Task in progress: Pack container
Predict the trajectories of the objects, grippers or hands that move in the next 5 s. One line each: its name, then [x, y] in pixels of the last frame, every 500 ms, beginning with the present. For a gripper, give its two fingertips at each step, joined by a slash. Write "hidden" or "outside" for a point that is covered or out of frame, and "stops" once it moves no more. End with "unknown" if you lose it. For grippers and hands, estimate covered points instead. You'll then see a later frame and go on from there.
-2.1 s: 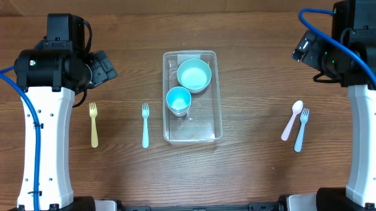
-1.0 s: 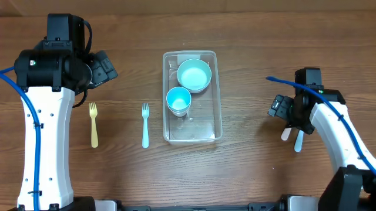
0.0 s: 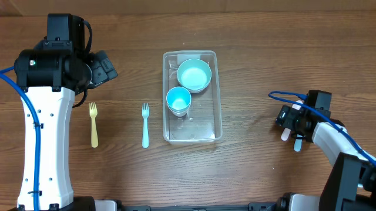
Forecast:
pale pink plastic spoon: [293, 119] [293, 119] [293, 119] [292, 119] [291, 118] [293, 118] [236, 104] [209, 116] stops
robot's right gripper: [281, 116]/[304, 126] [288, 121]/[314, 133] [282, 117]/[302, 124] [281, 115]/[294, 120] [288, 118]/[292, 120] [293, 115]/[294, 116] [236, 97]/[237, 97] [202, 111]/[213, 110] [293, 100]/[327, 117] [313, 114]/[333, 136] [293, 114]/[316, 130]

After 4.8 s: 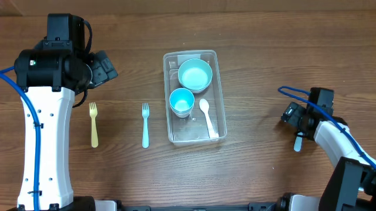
light blue plastic fork: [301, 130] [302, 130] [293, 124] [255, 106] [218, 110] [200, 115] stops
robot's left gripper: [74, 88]/[107, 71] [74, 88]/[107, 71] [74, 88]/[107, 71] [74, 88]/[107, 71] [74, 88]/[107, 71] [74, 88]/[107, 71] [74, 84]/[107, 67] [129, 96]/[162, 93] [130, 130]/[157, 124] [139, 124]/[150, 123] [141, 121]/[149, 121]
robot's right gripper: [290, 114]/[314, 129] [296, 128]/[306, 135] [298, 129]/[300, 130] [266, 102]/[267, 102] [211, 110]/[213, 110] [241, 99]/[258, 101] [286, 95]/[316, 110] stops

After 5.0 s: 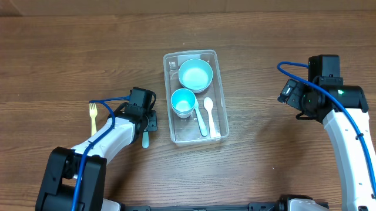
light blue plastic fork: [145, 125] [143, 107] [198, 103] [204, 118] stops
robot's left gripper: [141, 121]/[149, 121] [143, 105]/[145, 104] [199, 94]/[201, 94] [178, 97]/[208, 97] [64, 136]/[92, 116] [56, 160]/[77, 138] [74, 153]/[94, 138] [69, 139]/[94, 120] [90, 126]/[107, 114] [96, 129]/[110, 119] [101, 129]/[104, 127]

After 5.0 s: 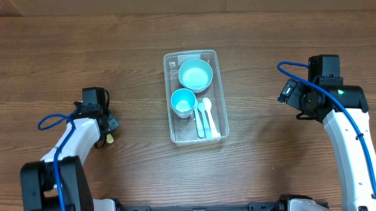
yellow plastic fork: [99, 124] [147, 95] [193, 90] [211, 100] [211, 107] [211, 114] stops
robot's left gripper: [101, 129]/[104, 127] [125, 104]/[128, 102] [199, 99]/[202, 99] [198, 101]/[222, 102] [87, 85]/[116, 68] [86, 86]/[115, 68] [86, 86]/[115, 68] [86, 86]/[115, 68] [86, 86]/[115, 68] [86, 86]/[115, 68] [77, 91]/[107, 73]
robot's right gripper: [286, 95]/[316, 110] [286, 95]/[316, 110] [286, 95]/[316, 110] [286, 95]/[316, 110] [286, 95]/[316, 110] [289, 91]/[320, 106] [321, 105]/[351, 108] [280, 111]/[308, 114] [266, 118]/[295, 118] [261, 121]/[293, 115] [261, 121]/[293, 116]

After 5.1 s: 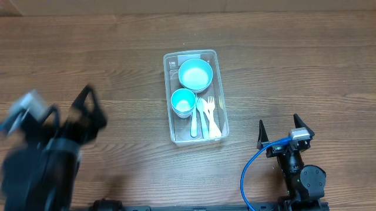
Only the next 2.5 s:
robot's left gripper: [57, 105]/[90, 88] [47, 184]/[81, 171] [83, 123]/[116, 119] [93, 123]/[126, 123] stops

